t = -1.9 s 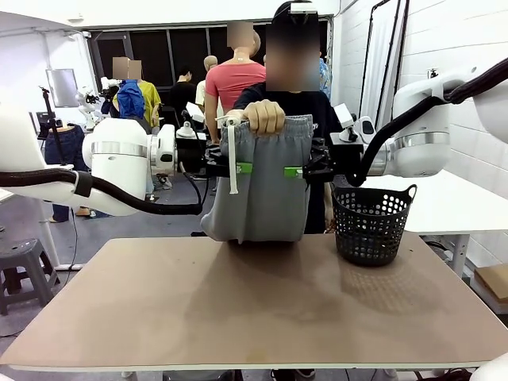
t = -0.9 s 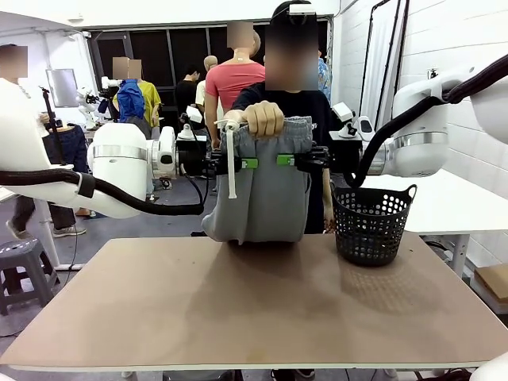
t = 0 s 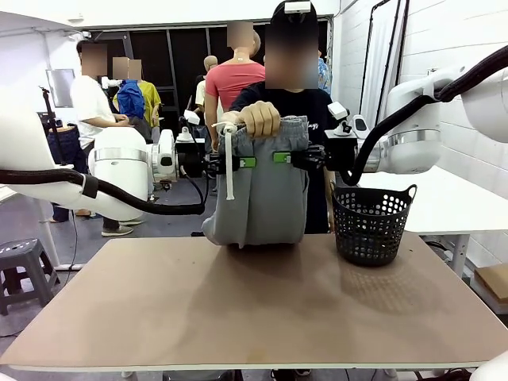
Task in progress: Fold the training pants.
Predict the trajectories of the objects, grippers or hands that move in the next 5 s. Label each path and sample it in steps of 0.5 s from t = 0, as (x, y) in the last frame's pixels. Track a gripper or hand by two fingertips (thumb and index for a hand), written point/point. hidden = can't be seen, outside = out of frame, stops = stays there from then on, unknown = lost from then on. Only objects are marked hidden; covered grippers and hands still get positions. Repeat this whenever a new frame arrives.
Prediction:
hand on the left: (271, 127)/(275, 135) (287, 107)/(277, 121) (264, 110)/(252, 96) outside outside outside outside outside outside outside outside
hand on the right: (330, 230)/(336, 234) (330, 230)/(336, 234) (332, 229)/(337, 235) (315, 233)/(321, 240) (302, 233)/(306, 240) outside outside outside outside outside outside

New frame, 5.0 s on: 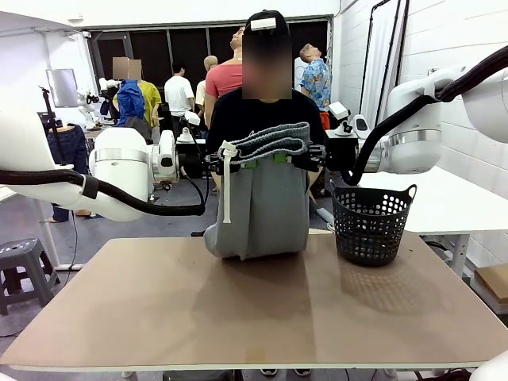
hand on the left: outside outside outside outside outside outside outside (256, 121)/(259, 130) (260, 125)/(264, 123) (246, 120)/(251, 118) (235, 121)/(240, 129)
hand on the right: outside outside outside outside outside outside outside (309, 134)/(306, 141) (308, 130)/(304, 137) (299, 123)/(293, 125) (296, 120)/(291, 122)

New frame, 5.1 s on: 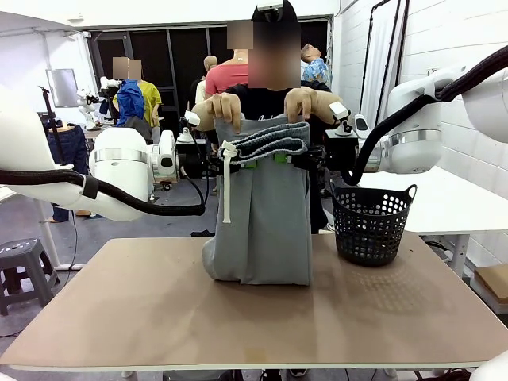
hand on the left: (233, 121)/(237, 132) (230, 128)/(234, 139) (231, 130)/(235, 139) (236, 127)/(245, 137) (245, 121)/(261, 135) (254, 115)/(277, 133) (266, 127)/(272, 135) (268, 128)/(269, 137) stops
hand on the right: (295, 120)/(291, 122) (290, 128)/(290, 145) (282, 129)/(284, 147) (278, 126)/(281, 143) (277, 125)/(278, 144) (275, 124)/(274, 144) (274, 125)/(273, 141) (314, 98)/(319, 106) (325, 208)/(331, 215) (327, 224)/(331, 230) (326, 226)/(330, 232)

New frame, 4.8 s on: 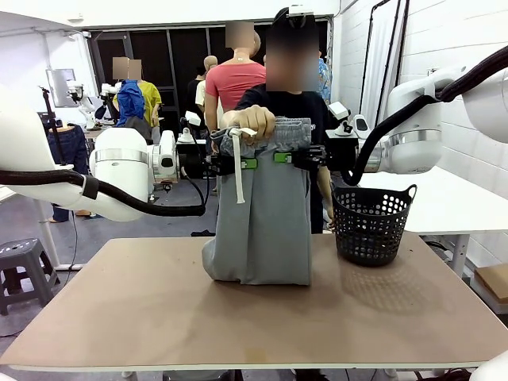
hand on the left: (268, 129)/(268, 138) (268, 129)/(268, 137) (268, 130)/(269, 139) (268, 131)/(269, 139) (268, 131)/(270, 139) (269, 132)/(270, 140) (270, 133)/(272, 142) (272, 133)/(273, 141) (272, 133)/(274, 141) (273, 134)/(275, 142) (276, 136)/(278, 144)
hand on the right: (329, 224)/(333, 230) (321, 230)/(325, 236) stops
robot's left gripper: (257, 163)/(257, 162) (257, 163)/(257, 162) (257, 165)/(255, 160) (255, 166)/(251, 157) (253, 167)/(249, 157) (249, 176)/(244, 165) (239, 179)/(234, 167) (231, 180)/(223, 168) (221, 175)/(210, 162) (222, 174)/(212, 161) (224, 176)/(216, 161)
robot's right gripper: (274, 156)/(274, 157) (274, 156)/(274, 157) (274, 154)/(276, 160) (278, 151)/(281, 163) (278, 154)/(281, 166) (282, 163)/(284, 175) (289, 164)/(290, 175) (295, 163)/(295, 175) (297, 162)/(296, 174) stops

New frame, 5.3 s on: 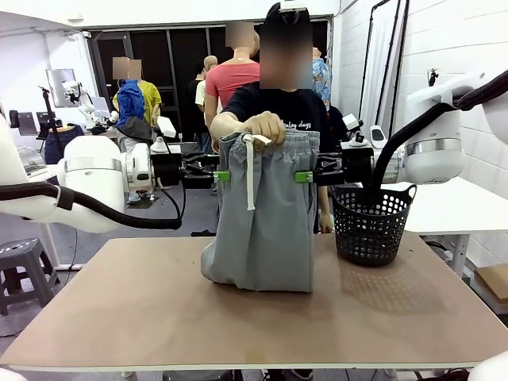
robot's left gripper: (230, 175)/(224, 159) (234, 172)/(230, 155) (233, 175)/(234, 160) (237, 180)/(238, 165) (245, 186)/(245, 172) (245, 190)/(245, 177) (251, 188)/(250, 176) (255, 178)/(253, 168) (259, 181)/(258, 176) stops
robot's right gripper: (296, 165)/(295, 176) (290, 167)/(292, 177) (288, 167)/(291, 177) (283, 168)/(287, 179) (280, 175)/(284, 185) (279, 177)/(282, 187) (275, 175)/(278, 185) (274, 172)/(276, 181) (274, 169)/(274, 174) (273, 176)/(273, 177) (274, 179)/(274, 180)

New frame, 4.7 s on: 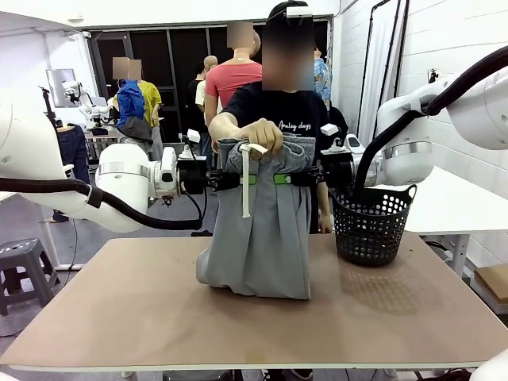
hand on the left: (274, 144)/(275, 154) (281, 143)/(278, 156) (287, 142)/(281, 157) (296, 136)/(297, 134) (310, 118)/(314, 107) outside outside outside outside outside outside

